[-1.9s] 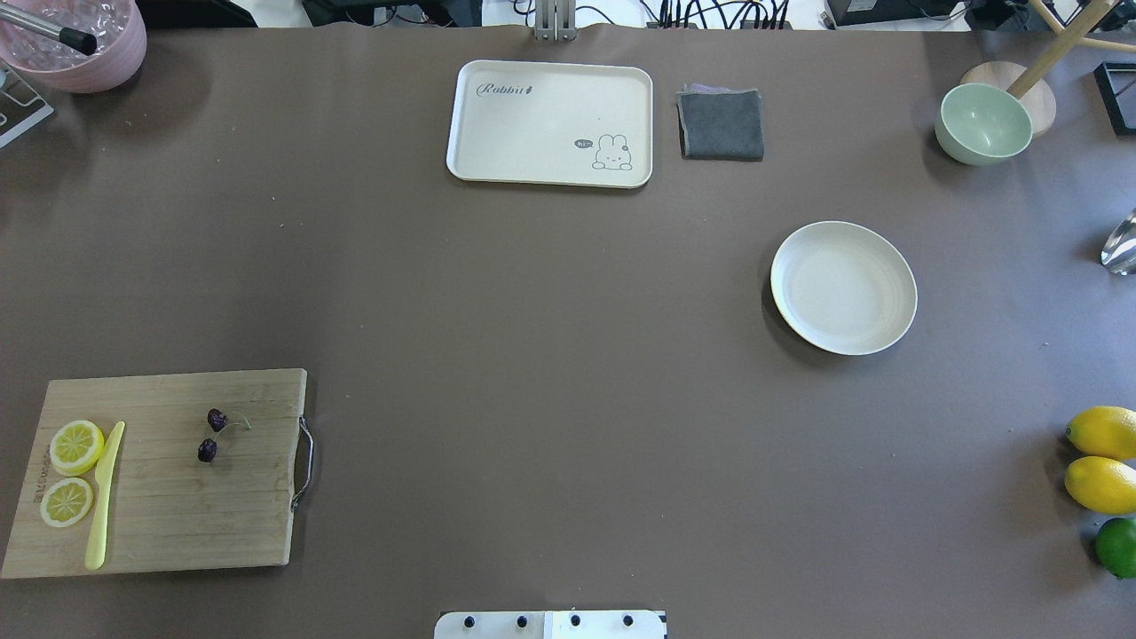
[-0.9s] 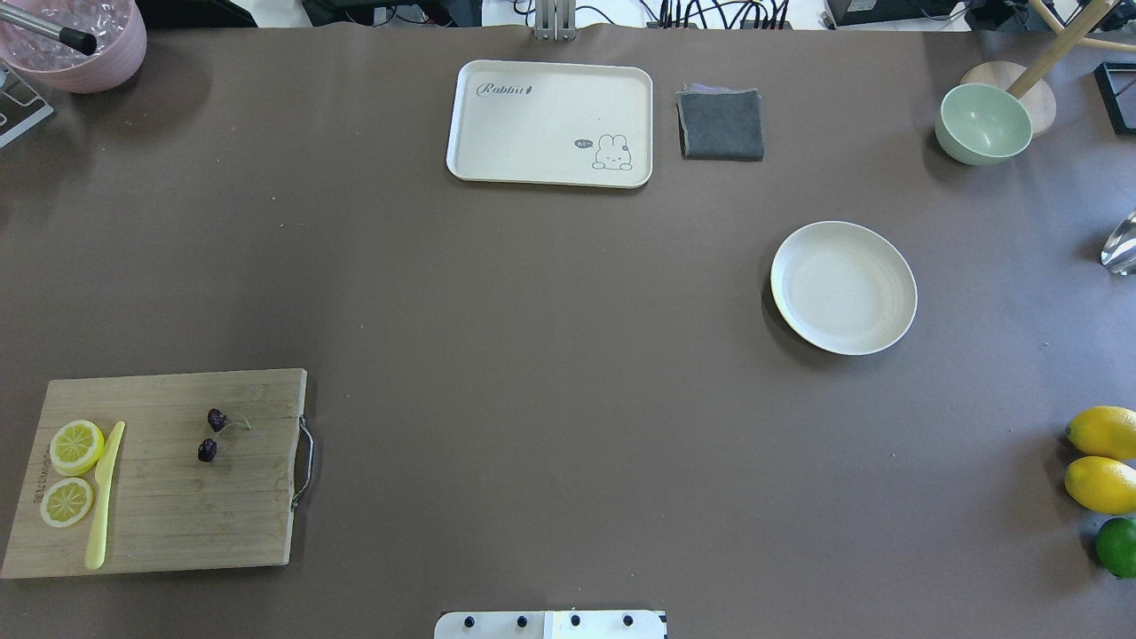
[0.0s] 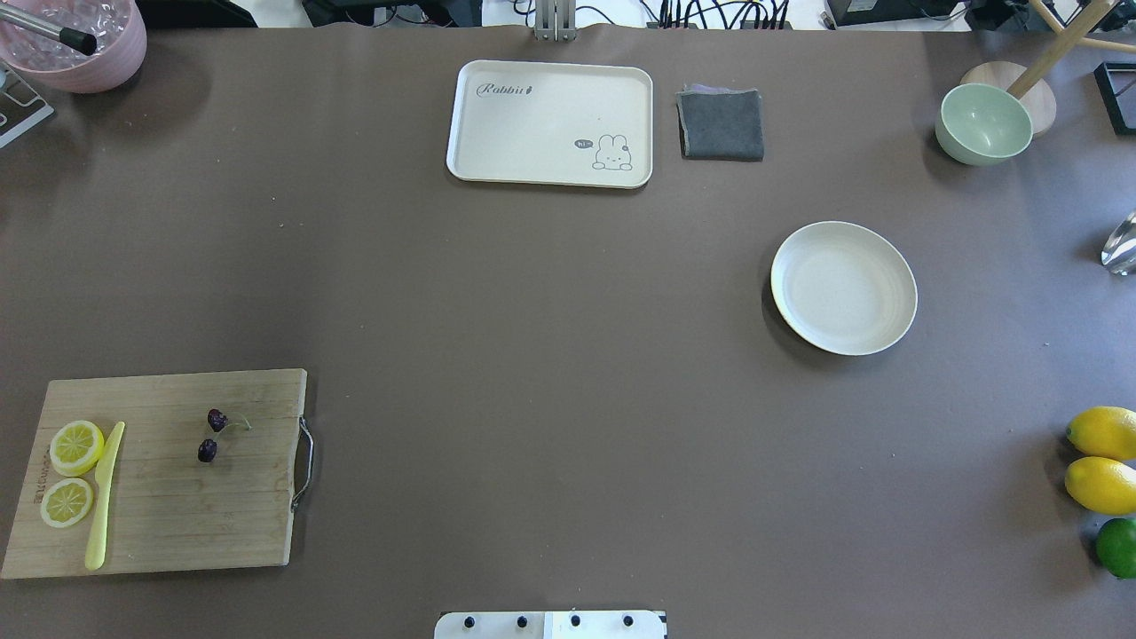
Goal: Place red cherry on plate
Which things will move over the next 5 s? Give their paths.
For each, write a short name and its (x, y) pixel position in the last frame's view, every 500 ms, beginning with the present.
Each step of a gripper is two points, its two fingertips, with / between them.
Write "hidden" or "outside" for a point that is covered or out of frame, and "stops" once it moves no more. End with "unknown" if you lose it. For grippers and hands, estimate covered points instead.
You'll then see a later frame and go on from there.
round white plate: (843, 288) (843, 288) (843, 288) (806, 289) (740, 291) (669, 299) (572, 339) (525, 365) stops
robot's left gripper: outside outside outside outside outside outside outside outside outside outside (80, 310)/(140, 313)
robot's right gripper: outside (1065, 264)/(1128, 258) (913, 304)/(964, 310) (859, 312)/(900, 320) (829, 307)/(838, 310) (736, 309)/(739, 310) (629, 354)/(632, 355) (587, 372)/(597, 375) (608, 299)/(672, 311) (784, 191)/(857, 194) (1000, 171)/(1072, 159)

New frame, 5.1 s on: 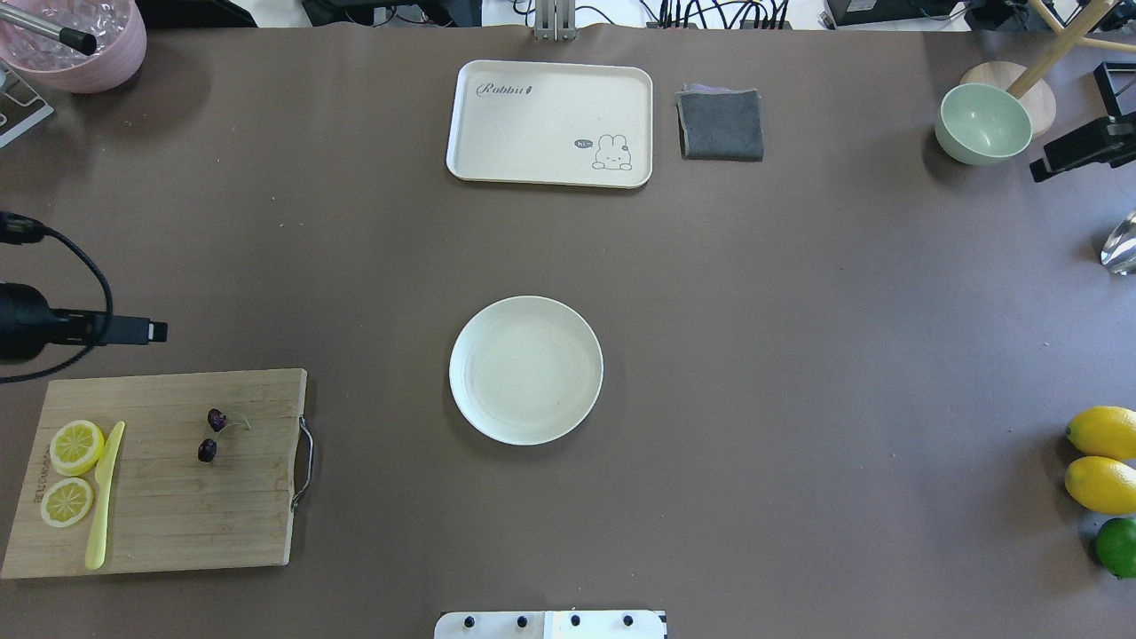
pair of dark red cherries: (215, 435) (213, 434) (212, 434) (220, 430) (269, 409) (394, 362) (490, 337) (510, 347) (530, 357) stops
robot's left gripper: (108, 330)/(169, 335) (169, 402)/(226, 415) (196, 440)/(232, 451) (205, 448)/(212, 450) (257, 429)/(264, 430) (391, 374)/(398, 374) (494, 351)/(517, 346) (408, 326)/(473, 317) (183, 249)/(252, 255) outside outside
robot's right gripper: (1040, 174)/(1110, 160) (1091, 187)/outside (1098, 188)/outside (1108, 192)/outside outside outside outside outside stops

